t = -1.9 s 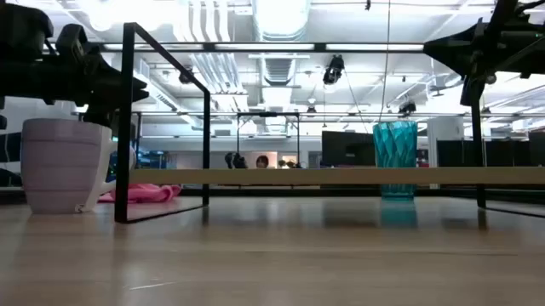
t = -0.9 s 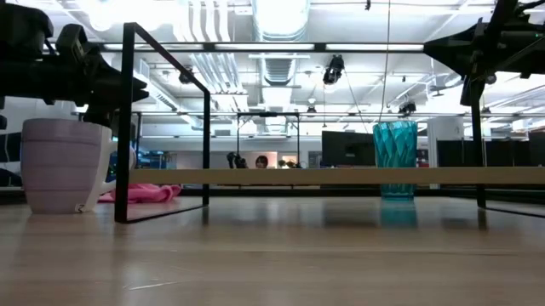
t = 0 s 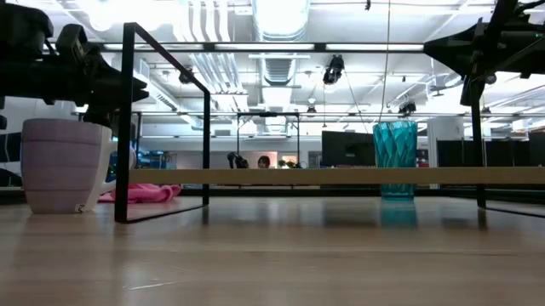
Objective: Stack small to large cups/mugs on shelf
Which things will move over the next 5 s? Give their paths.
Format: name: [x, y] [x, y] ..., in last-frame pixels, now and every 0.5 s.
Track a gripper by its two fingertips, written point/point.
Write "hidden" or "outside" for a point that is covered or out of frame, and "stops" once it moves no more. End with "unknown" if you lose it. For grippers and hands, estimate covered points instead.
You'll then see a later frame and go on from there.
robot's left gripper: [145, 90]/[143, 83] [145, 90]/[143, 83] [144, 66]/[142, 59] [125, 6]/outside outside outside outside outside outside outside outside
robot's right gripper: [425, 46]/[424, 48] [425, 45]/[425, 47] [425, 45]/[425, 47] outside outside outside outside outside outside outside outside

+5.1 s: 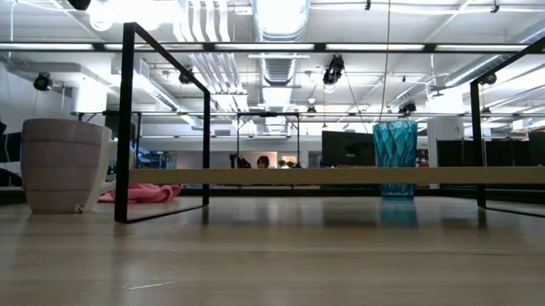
teal faceted tumbler: [396, 159] [396, 159] [396, 159] [396, 159] [396, 159] [396, 159] [396, 159] [396, 159] [397, 159] [400, 158] [410, 151]
robot's right gripper: outside outside outside/[391, 5] [380, 54]/[388, 60] [380, 79]/[390, 84] [380, 106]/[390, 107] [386, 115]/[396, 116] [388, 132]/[398, 132] [386, 140]/[394, 140] [388, 138]/[388, 138] [392, 134]/[392, 134]

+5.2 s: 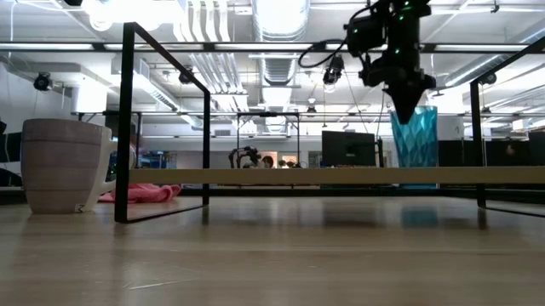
teal faceted tumbler: [416, 146] [416, 121] [422, 109] [446, 97] [462, 88] [463, 84] [447, 86] stops
robot's right gripper: [403, 126]/[403, 126] [405, 92]/[405, 92] [410, 75]/[411, 75] [434, 56]/[434, 56] [447, 35]/[447, 35] [453, 45]/[453, 46] [430, 41]/[431, 41] [436, 50]/[436, 51] [437, 54]/[439, 59] [438, 49]/[441, 56] [419, 0]/[421, 10]

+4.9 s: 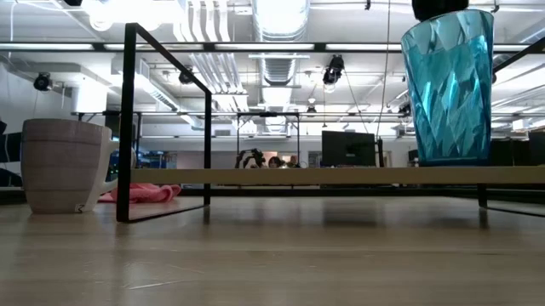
robot's left gripper: outside outside outside outside outside outside [101, 40]/[102, 30] [110, 77]/[112, 70] [112, 99]/[109, 94] [114, 124]/[111, 120] [116, 127]/[111, 123]
robot's right gripper: [420, 12]/[422, 21] outside outside outside outside outside outside outside outside stops

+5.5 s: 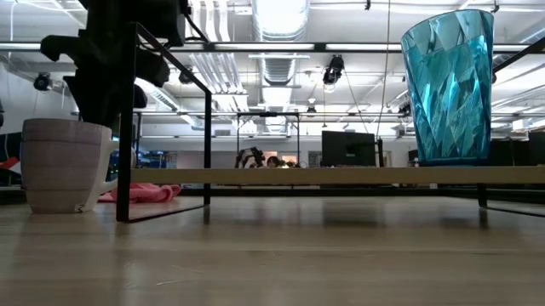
lilac mug with white handle: [72, 166] [75, 165] [78, 165] [81, 165] [83, 138] [85, 110] [120, 61] [188, 18] [242, 36] [285, 51] [310, 63]
robot's left gripper: [122, 141]/[117, 139] [124, 145]/[124, 145] [125, 146]/[125, 146] [127, 148]/[126, 147] [124, 157]/[124, 157] [118, 115]/[118, 115] [137, 64]/[137, 64] [192, 20]/[192, 20] [263, 23]/[263, 23] [306, 54]/[306, 54] [320, 76]/[320, 76]

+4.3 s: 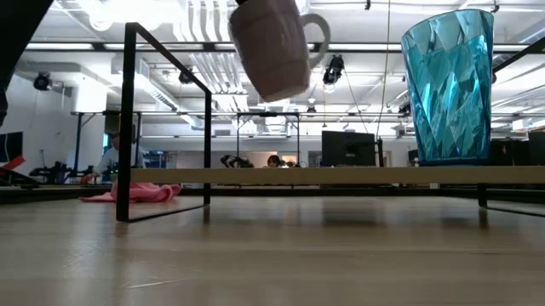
lilac mug with white handle: [275, 47] [300, 58] [325, 69] [328, 91] [327, 107] [337, 109] [341, 109] [350, 112] [358, 114] [356, 115] [348, 115]
robot's left gripper: [284, 46]/[284, 46] [317, 74]/[317, 74] [339, 68]/[339, 68] [335, 85]/[335, 84] [343, 95]/[343, 95] [349, 98]/[349, 97] [350, 97]/[350, 97] [353, 97]/[352, 95] [354, 96]/[353, 95] [359, 95]/[359, 94] [349, 102]/[349, 101]

